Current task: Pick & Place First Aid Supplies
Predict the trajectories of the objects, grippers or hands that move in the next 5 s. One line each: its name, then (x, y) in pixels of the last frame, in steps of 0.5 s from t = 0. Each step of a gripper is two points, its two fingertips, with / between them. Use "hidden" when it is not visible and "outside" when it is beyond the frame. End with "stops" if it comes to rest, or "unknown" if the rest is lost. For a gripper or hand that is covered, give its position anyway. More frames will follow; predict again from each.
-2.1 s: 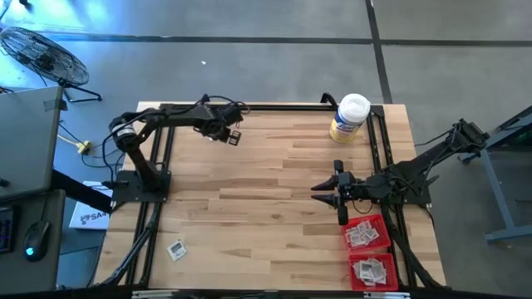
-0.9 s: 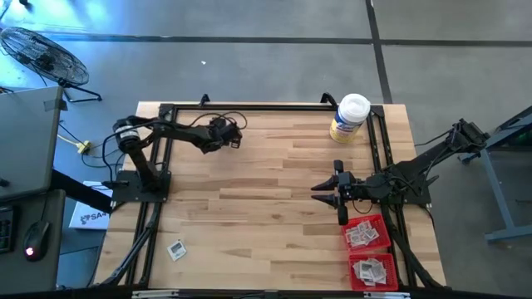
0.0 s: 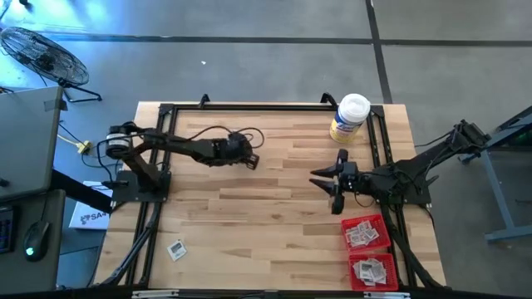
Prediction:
small white packet: hidden (274, 184) (278, 209) (286, 212) (317, 235) (348, 258) (362, 267) (363, 267) (368, 266) stops
robot's left gripper: (246, 151)/(246, 151) (274, 186)/(274, 186) (277, 213)/(277, 213) (283, 212)/(283, 212) (282, 209)/(281, 216) (281, 203)/(280, 218) (280, 203)/(279, 218) (280, 202)/(279, 217) (273, 189)/(275, 204) (225, 223)/(229, 237) (190, 251)/(198, 263)
robot's right gripper: (309, 181)/(310, 175) (293, 199)/(293, 192) (286, 219)/(284, 208) (281, 213)/(281, 209) (287, 211)/(287, 211) (333, 234)/(333, 234) (377, 269)/(377, 269) (374, 273)/(375, 269) (382, 266)/(383, 260) (327, 239)/(326, 232) (305, 229)/(304, 223)

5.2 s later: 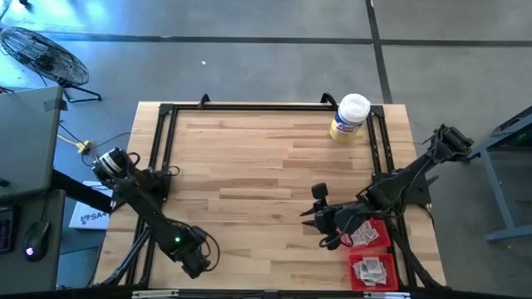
white packet with dark label: hidden (176, 250) hidden hidden hidden (258, 252) (264, 247) (268, 244) (301, 253) (334, 261) (361, 268)
robot's left gripper: (180, 252)/(189, 264) (178, 248)/(185, 256) (183, 247)/(185, 250) (191, 242)/(191, 242) (245, 248)/(245, 248) (264, 260)/(264, 260) (273, 252)/(273, 252) (277, 245)/(275, 252) (262, 224)/(261, 238) stops
robot's right gripper: (302, 223)/(301, 217) (302, 224)/(301, 218) (302, 224)/(301, 218) (302, 225)/(301, 218) (293, 238)/(291, 233) (275, 250)/(269, 240) (271, 251)/(267, 244) (269, 243)/(269, 243) (304, 230)/(304, 229) (363, 254)/(363, 254) (367, 269)/(367, 268)

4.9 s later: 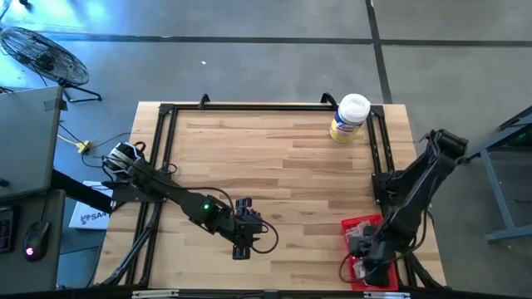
white packet with dark label: (361, 268) hidden (373, 266) stops
robot's left gripper: (260, 223)/(260, 237) (260, 223)/(260, 237) (260, 222)/(259, 236) (261, 218)/(261, 230) (247, 206)/(247, 206) (239, 179)/(239, 180) (226, 161)/(226, 162) (218, 149)/(218, 150) (212, 145)/(213, 146) (217, 152)/(217, 153) (214, 158)/(214, 159)
robot's right gripper: (367, 268)/(367, 267) (365, 276)/(366, 274) (369, 268)/(370, 262) (337, 230)/(337, 228) (305, 210)/(305, 209) (300, 188)/(300, 187) (320, 183)/(319, 182) (324, 182)/(324, 181) (326, 180)/(326, 180) stops

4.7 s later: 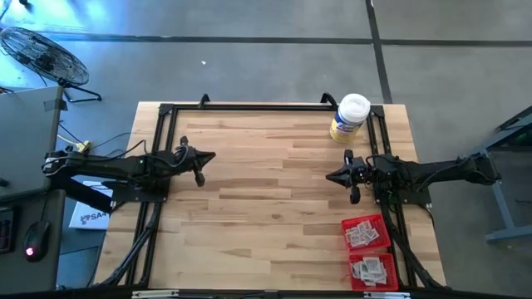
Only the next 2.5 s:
robot's left gripper: (215, 153)/(216, 154) (212, 174)/(212, 175) (213, 166)/(213, 167) stops

